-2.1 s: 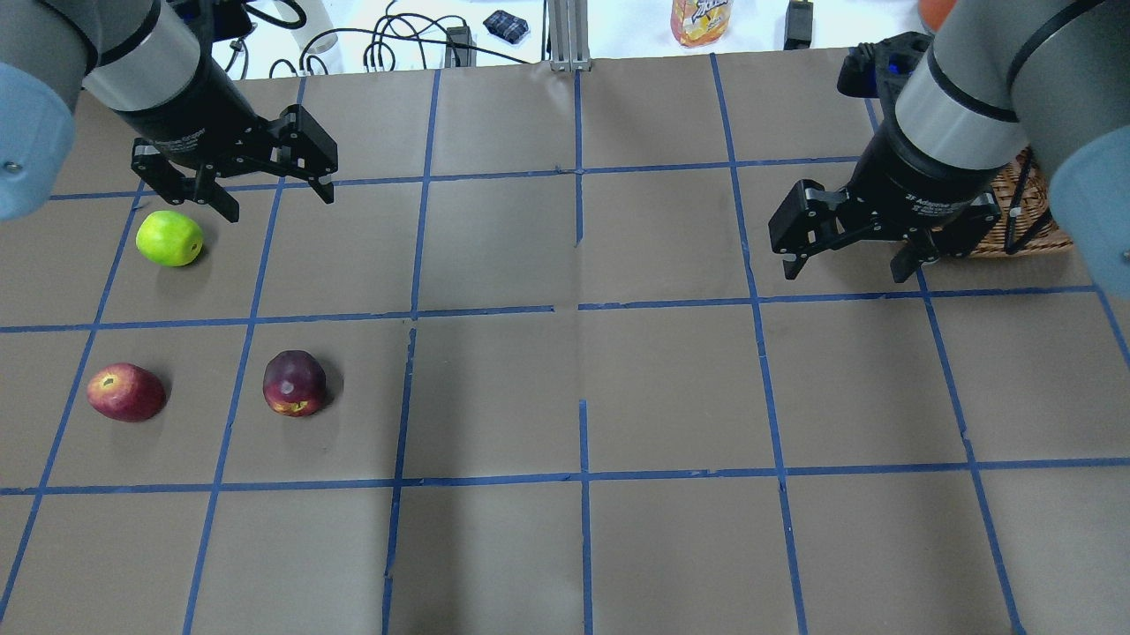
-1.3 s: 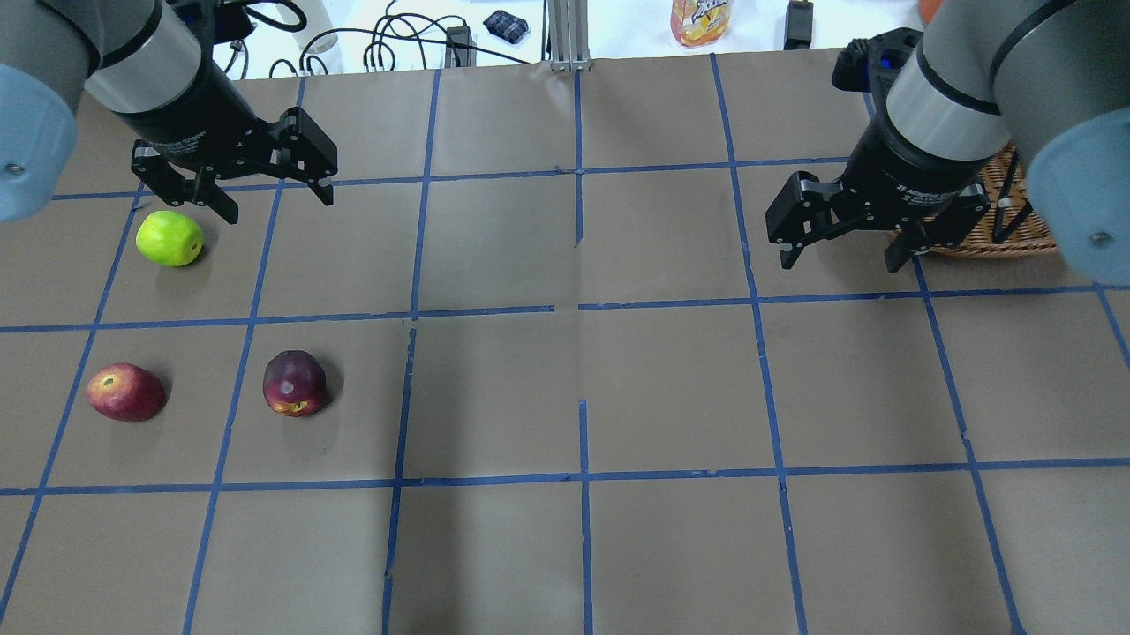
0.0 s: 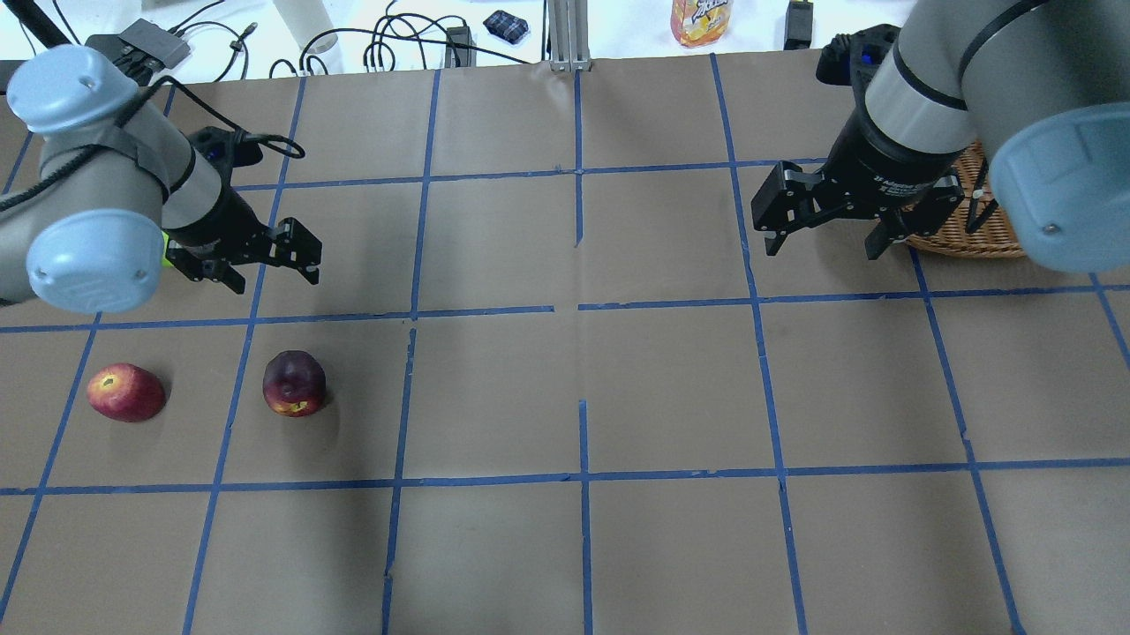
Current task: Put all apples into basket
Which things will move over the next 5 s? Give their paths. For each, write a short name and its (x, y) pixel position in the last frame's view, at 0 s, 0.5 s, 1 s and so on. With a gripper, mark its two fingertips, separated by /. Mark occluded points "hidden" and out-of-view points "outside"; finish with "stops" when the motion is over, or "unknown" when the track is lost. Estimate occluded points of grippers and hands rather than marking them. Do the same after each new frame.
dark purple-red apple: (295, 383) (295, 383) (295, 383) (294, 385) (293, 385) (303, 360) (379, 321) (475, 319) (571, 318) (583, 321) (583, 321)
robot's left gripper: (245, 285)/(314, 275) (262, 356)/(326, 348) (250, 380)/(313, 365) (259, 386)/(320, 370) (270, 389)/(324, 374) (272, 368)/(324, 350) (355, 329)/(402, 298) (483, 315)/(522, 275) (562, 333)/(596, 291) (544, 318)/(586, 269) (437, 302)/(497, 264)

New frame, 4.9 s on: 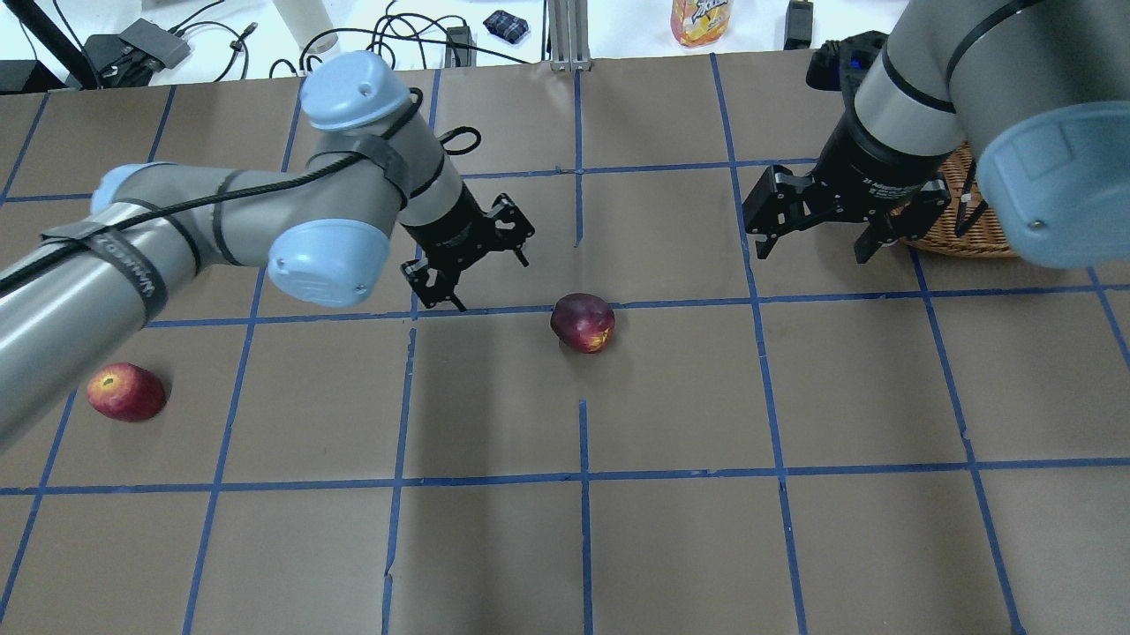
dark purple-red apple: (583, 321) (583, 321) (583, 321) (583, 321) (583, 321) (583, 321) (583, 321) (583, 321) (583, 322) (588, 316) (604, 292)
red apple: (125, 392) (125, 392) (125, 392) (125, 392) (125, 392) (124, 392) (124, 379) (137, 343) (184, 301) (261, 276) (372, 259)
robot's left gripper: (464, 305)/(520, 263) (289, 304)/(362, 283) (130, 328)/(200, 328) (72, 361)/(132, 369) (90, 370)/(147, 378) (104, 391)/(159, 398) (105, 390)/(153, 393) (118, 350)/(170, 346) (169, 308)/(225, 295) (254, 287)/(306, 261) (369, 277)/(417, 244)
robot's right gripper: (762, 250)/(852, 254) (671, 243)/(750, 235) (597, 280)/(662, 255) (566, 320)/(626, 291) (559, 320)/(613, 288) (569, 323)/(619, 287) (565, 327)/(615, 291) (559, 332)/(608, 296) (558, 337)/(607, 301) (562, 338)/(606, 305) (583, 300)/(628, 270)

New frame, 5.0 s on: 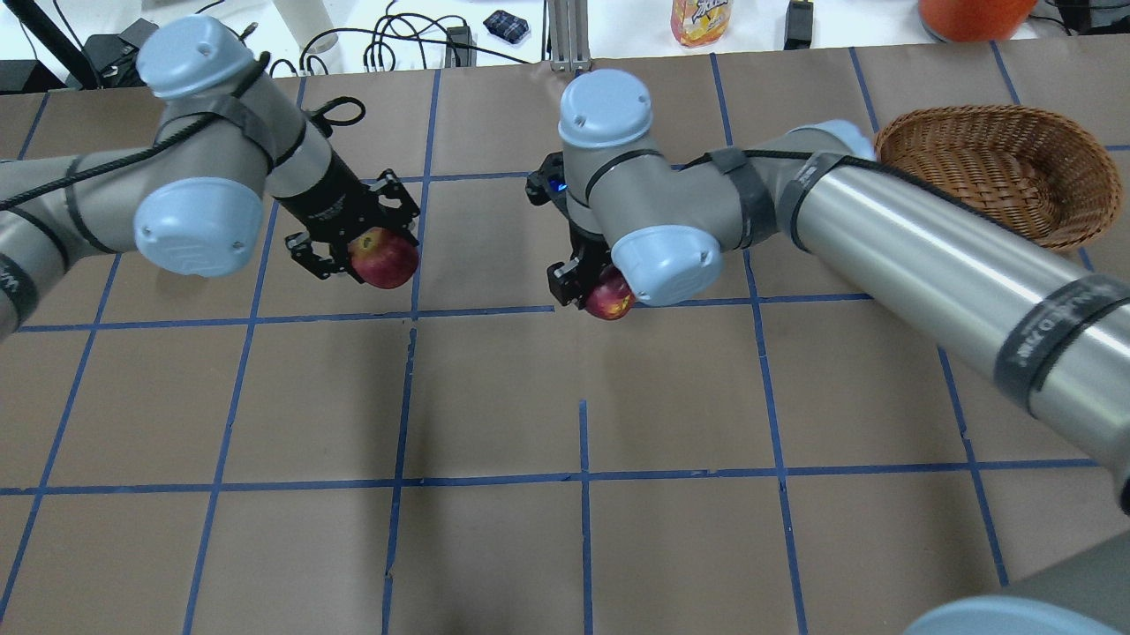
dark purple-red apple: (606, 289) (751, 214) (964, 161) (1038, 166) (1054, 175) (1049, 183) (1065, 187) (1068, 183) hidden hidden (1068, 183)
red apple: (383, 258) (491, 272) (576, 303) stops
robot's left gripper: (382, 278)/(429, 245) (500, 294)/(539, 257) (560, 321)/(594, 286) (556, 315)/(599, 273) (521, 278)/(572, 235) (429, 265)/(492, 234) (286, 288)/(346, 271) (176, 251)/(236, 253) (118, 198)/(175, 214) (119, 208)/(175, 223) (135, 228)/(187, 240)
robot's right gripper: (592, 292)/(639, 262) (767, 195)/(826, 181) (932, 151)/(997, 152) (1014, 153)/(1076, 161) (1027, 162)/(1086, 171) (1024, 171)/(1086, 176) (1035, 160)/(1108, 162) (922, 150)/(995, 149) (717, 160)/(790, 168) (606, 226)/(675, 240) (582, 272)/(645, 287)

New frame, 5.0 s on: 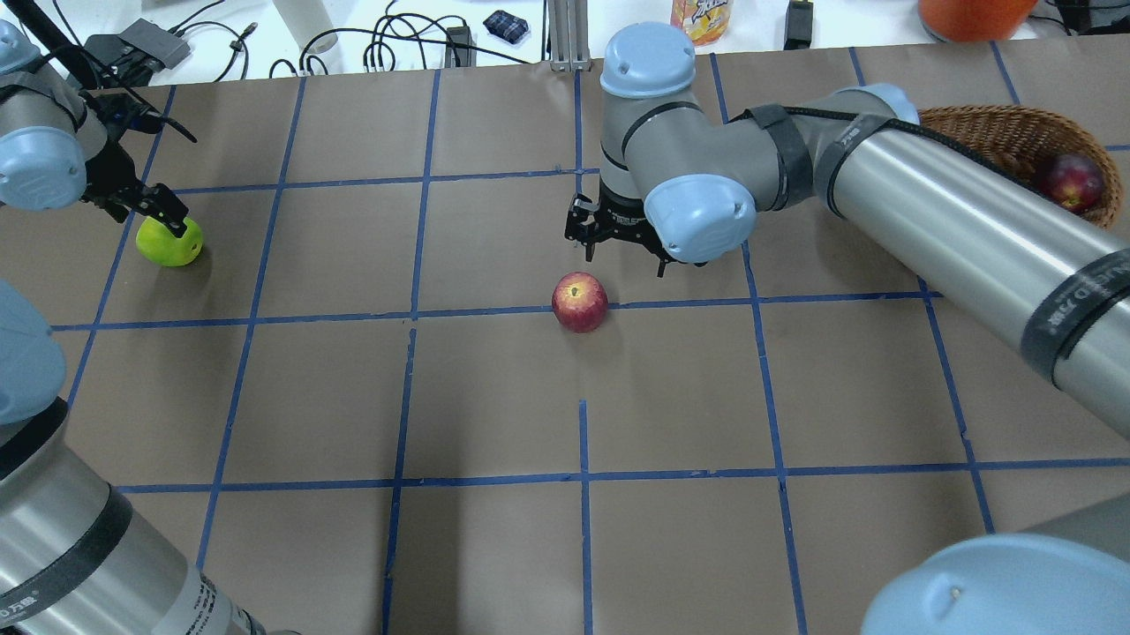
red apple: (579, 302) (577, 303) (575, 304) (572, 305) (592, 266) (694, 201) (895, 147) (977, 155) (994, 165) (993, 174) (991, 184)
green apple: (169, 238) (165, 235) (160, 232) (156, 230) (203, 233) (281, 233) (451, 229) (569, 292) (573, 297) (579, 296) (586, 293)
robot's left gripper: (136, 229)/(189, 241) (145, 235)/(197, 246) (145, 231)/(185, 240) (136, 229)/(179, 233) (189, 239)/(230, 227) (294, 232)/(336, 209) (443, 239)/(479, 209) (552, 301)/(586, 269) (554, 317)/(594, 275) (540, 280)/(586, 236) (463, 250)/(524, 211)
robot's right gripper: (579, 273)/(642, 288) (561, 282)/(622, 296) (554, 288)/(614, 301) (549, 295)/(602, 307) (567, 251)/(620, 264) (707, 155)/(765, 168) (871, 146)/(932, 147) (947, 152)/(1005, 147) (967, 162)/(1022, 155) (972, 175)/(1031, 169) (981, 164)/(1049, 158)

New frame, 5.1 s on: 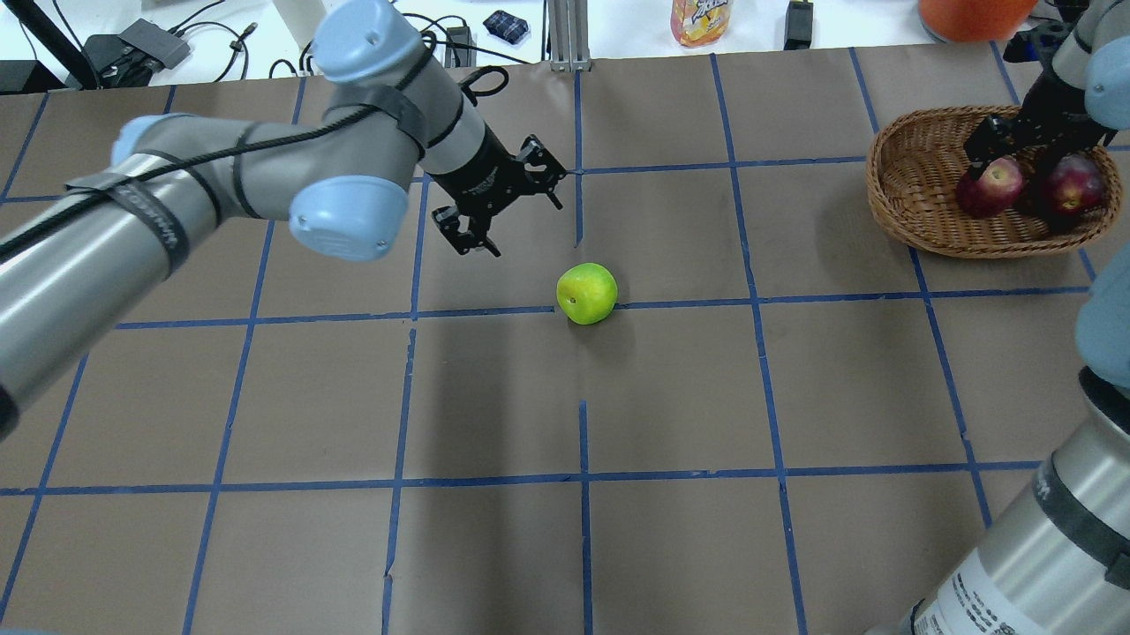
green apple: (586, 293) (581, 292) (583, 289) (583, 289) (583, 289) (583, 289) (580, 289) (581, 289) (584, 294) (621, 261) (662, 222)
robot's left gripper: (448, 252)/(511, 214) (323, 247)/(405, 229) (290, 229)/(375, 223) (280, 228)/(367, 224) (260, 231)/(350, 230) (250, 223)/(341, 221) (246, 216)/(337, 214) (246, 216)/(337, 214) (246, 216)/(338, 214) (249, 217)/(340, 213) (265, 215)/(354, 208)
robot's right gripper: (978, 160)/(1047, 154) (849, 143)/(921, 136) (674, 186)/(747, 179) (609, 251)/(677, 239) (568, 288)/(628, 266) (556, 301)/(611, 275) (550, 305)/(603, 278) (551, 296)/(604, 268) (559, 295)/(612, 266) (558, 301)/(608, 274) (562, 291)/(603, 269)

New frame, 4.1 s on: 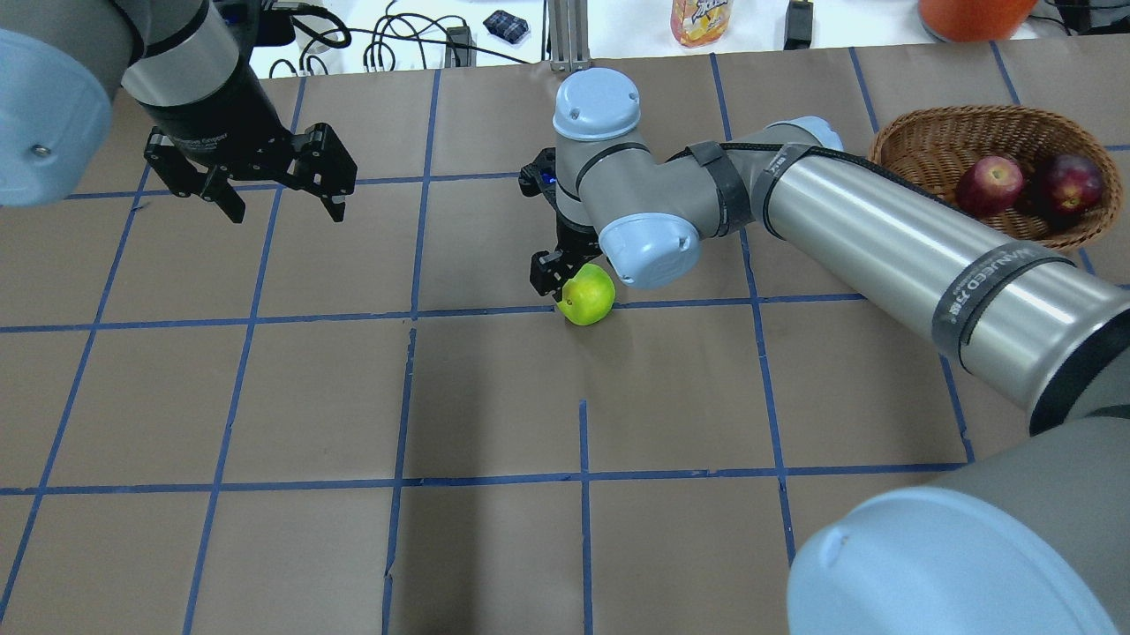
green apple: (584, 295) (626, 256) (668, 217) (710, 178) (789, 173) (871, 172) (944, 173) (941, 189) (938, 206) stops
robot's left gripper: (247, 216)/(338, 214) (249, 217)/(341, 212) (267, 213)/(355, 206) (268, 206)/(357, 199) stops
robot's right gripper: (559, 296)/(612, 267) (559, 302)/(607, 275) (564, 285)/(605, 263) (665, 192)/(715, 177) (822, 134)/(877, 126) (913, 151)/(966, 146) (915, 171)/(967, 167) (919, 179)/(975, 174) (927, 172)/(995, 165) (898, 160)/(980, 163) (788, 188)/(879, 194)

